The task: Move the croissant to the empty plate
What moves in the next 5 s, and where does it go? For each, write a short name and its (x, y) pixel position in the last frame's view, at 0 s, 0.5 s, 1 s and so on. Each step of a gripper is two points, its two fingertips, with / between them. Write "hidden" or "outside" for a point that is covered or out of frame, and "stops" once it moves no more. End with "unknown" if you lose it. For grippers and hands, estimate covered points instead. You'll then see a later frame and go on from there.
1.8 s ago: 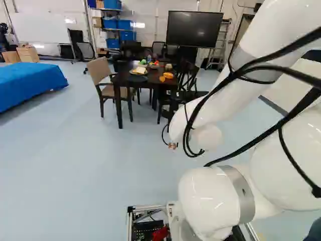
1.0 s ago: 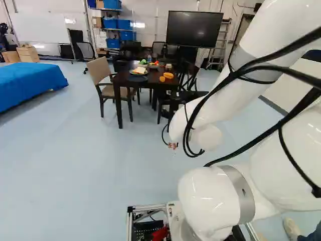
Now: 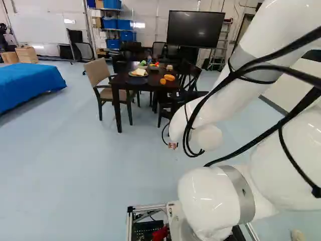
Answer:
golden-brown croissant: (163, 81) (162, 84) (162, 88) (164, 92) (164, 98) (165, 103) (166, 107) stops
robot's right gripper: (166, 111)/(187, 110) (166, 111)/(187, 110) (166, 111)/(187, 110) (166, 111)/(187, 110) (166, 111)/(187, 110) (166, 111)/(187, 110) (166, 111)/(187, 110) (166, 111)/(187, 110) (165, 105)/(186, 105) (164, 102)/(184, 102) (164, 101)/(183, 101)

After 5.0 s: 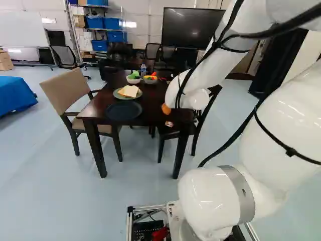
robot's right gripper: (164, 101)/(183, 101) (163, 100)/(182, 100) (161, 95)/(180, 95) (158, 97)/(176, 96) (155, 102)/(173, 101) (157, 108)/(176, 107) (160, 110)/(178, 109) (159, 109)/(177, 108) (161, 109)/(175, 108) (163, 109)/(173, 108) (163, 109)/(172, 109)

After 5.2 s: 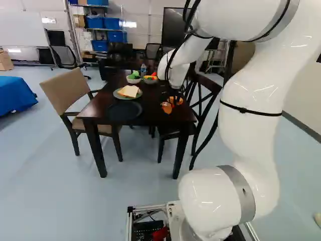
golden-brown croissant: (167, 107) (162, 104) (156, 101) (148, 99) (141, 97) (134, 98) (127, 102) (125, 106) stops
robot's right gripper: (163, 108)/(173, 108) (159, 104)/(168, 103) (152, 101)/(162, 101) (144, 99)/(154, 98) (137, 98)/(146, 97) (130, 99)/(139, 97) (122, 103)/(132, 101) (119, 107)/(129, 104) (115, 106)/(133, 102) (114, 103)/(133, 99) (114, 100)/(134, 96)

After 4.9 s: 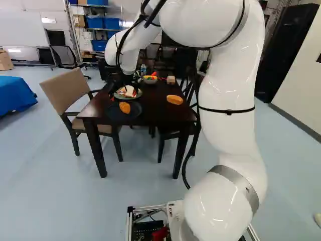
golden-brown croissant: (125, 107) (125, 107) (125, 107) (125, 106) (126, 101) (128, 95) (129, 92) stops
robot's right gripper: (114, 100)/(134, 96) (115, 97)/(135, 94) (121, 94)/(141, 91) (123, 94)/(144, 91) (123, 94)/(144, 91) (123, 94)/(144, 91) (123, 94)/(144, 91) (123, 94)/(144, 91) (126, 95)/(146, 92) (131, 96)/(151, 94) (138, 98)/(157, 96)

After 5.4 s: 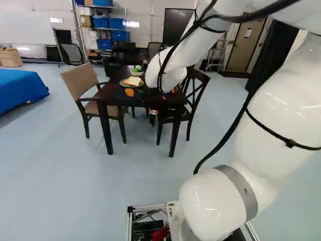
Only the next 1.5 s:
robot's right gripper: (144, 100)/(164, 99) (153, 104)/(172, 102) (159, 107)/(179, 106) (163, 109)/(184, 108)

